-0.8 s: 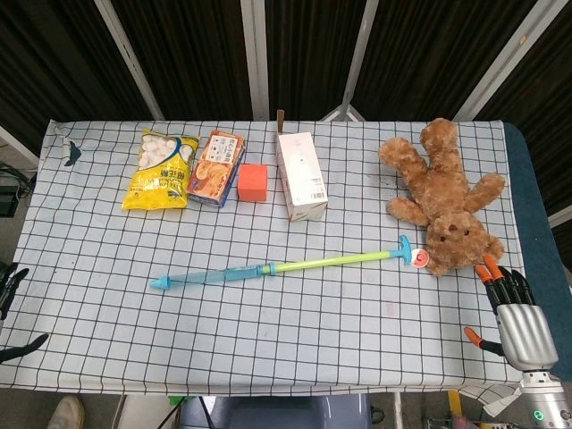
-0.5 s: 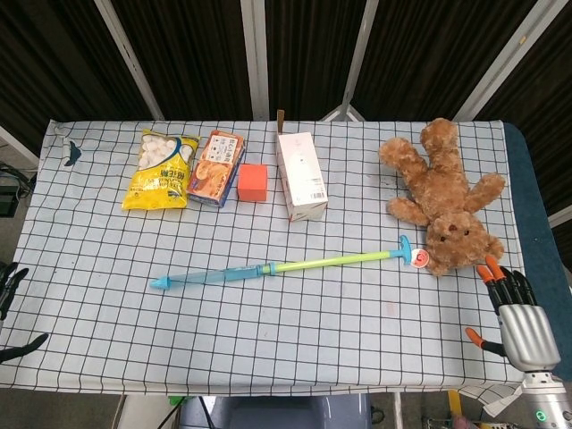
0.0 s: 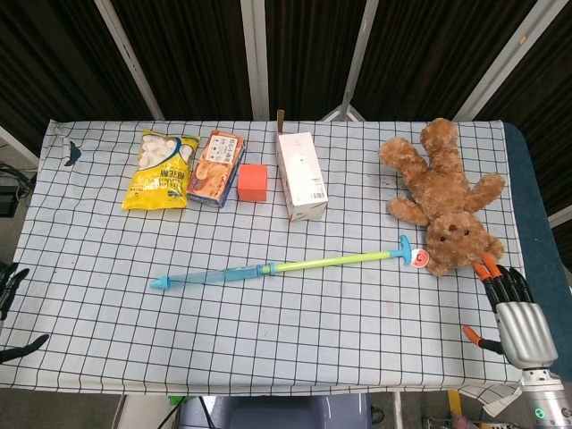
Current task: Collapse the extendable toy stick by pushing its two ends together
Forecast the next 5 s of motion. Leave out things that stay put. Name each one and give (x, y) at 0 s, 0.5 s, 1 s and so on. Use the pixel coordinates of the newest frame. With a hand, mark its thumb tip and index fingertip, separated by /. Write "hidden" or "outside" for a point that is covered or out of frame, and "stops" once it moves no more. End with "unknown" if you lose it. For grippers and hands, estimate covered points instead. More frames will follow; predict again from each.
blue and green extendable toy stick: (279, 267) (279, 267) (279, 267) (279, 267) (279, 267) (279, 267) (279, 269) (279, 268) (296, 275) (302, 277) (303, 278)
left robot hand: (48, 336)/(29, 270) (52, 336)/(35, 270) (53, 337)/(37, 271) (54, 335)/(39, 270) (56, 335)/(41, 269) (58, 335)/(43, 269) (60, 335)/(46, 268) (61, 336)/(47, 269) (70, 330)/(58, 263) (109, 305)/(104, 255) (151, 287)/(152, 253)
right robot hand: (464, 327)/(474, 264) (440, 309)/(443, 264) (405, 285)/(402, 250) (386, 272)/(384, 246) (381, 267)/(381, 248) (383, 264)/(383, 249) (386, 262)/(386, 250) (389, 267)/(389, 254) (408, 281)/(409, 268) (414, 286)/(416, 273) (415, 288)/(417, 274)

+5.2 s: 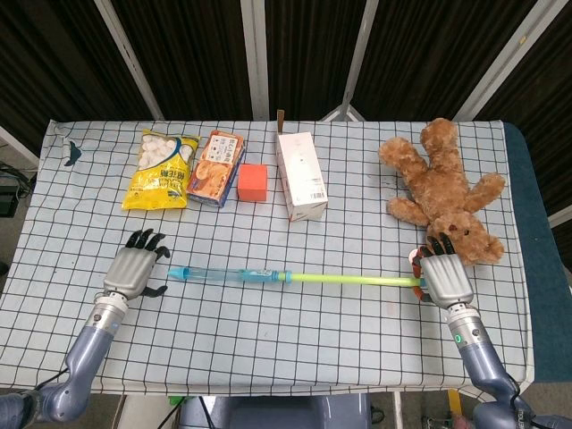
blue and green extendable toy stick: (303, 278) (302, 278) (301, 278) (302, 278) (301, 277) (296, 278) (288, 278) (282, 279) (277, 281) (275, 284) (278, 289)
left robot hand: (166, 287)/(168, 256) (183, 283)/(185, 259) (192, 284)/(194, 265) (192, 281)/(193, 267) (192, 281)/(193, 267) (194, 280)/(195, 266) (195, 279)/(197, 265) (198, 279)/(200, 264) (203, 281)/(205, 266) (207, 283)/(209, 269) (211, 291)/(214, 272)
right robot hand: (415, 288)/(417, 274) (414, 288)/(416, 274) (413, 288)/(415, 274) (413, 287)/(415, 274) (408, 286)/(410, 273) (398, 287)/(400, 275) (383, 289)/(384, 277) (366, 292)/(366, 279) (350, 293)/(350, 280) (341, 296)/(340, 282) (344, 298)/(343, 285)

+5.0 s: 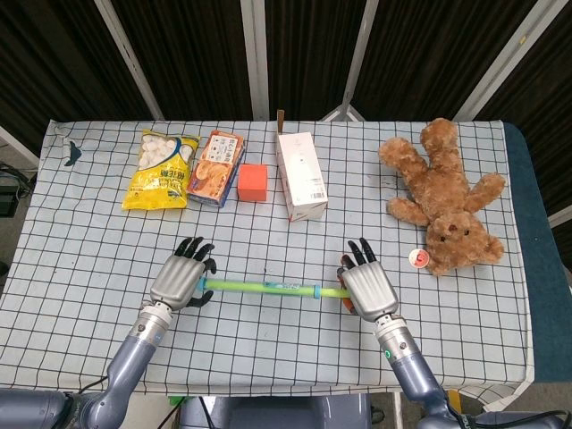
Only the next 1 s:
left robot hand: (211, 291)/(214, 272) (202, 305)/(212, 253) (132, 313)/(130, 248)
right robot hand: (344, 298)/(343, 285) (366, 298)/(351, 248) (425, 302)/(422, 246)

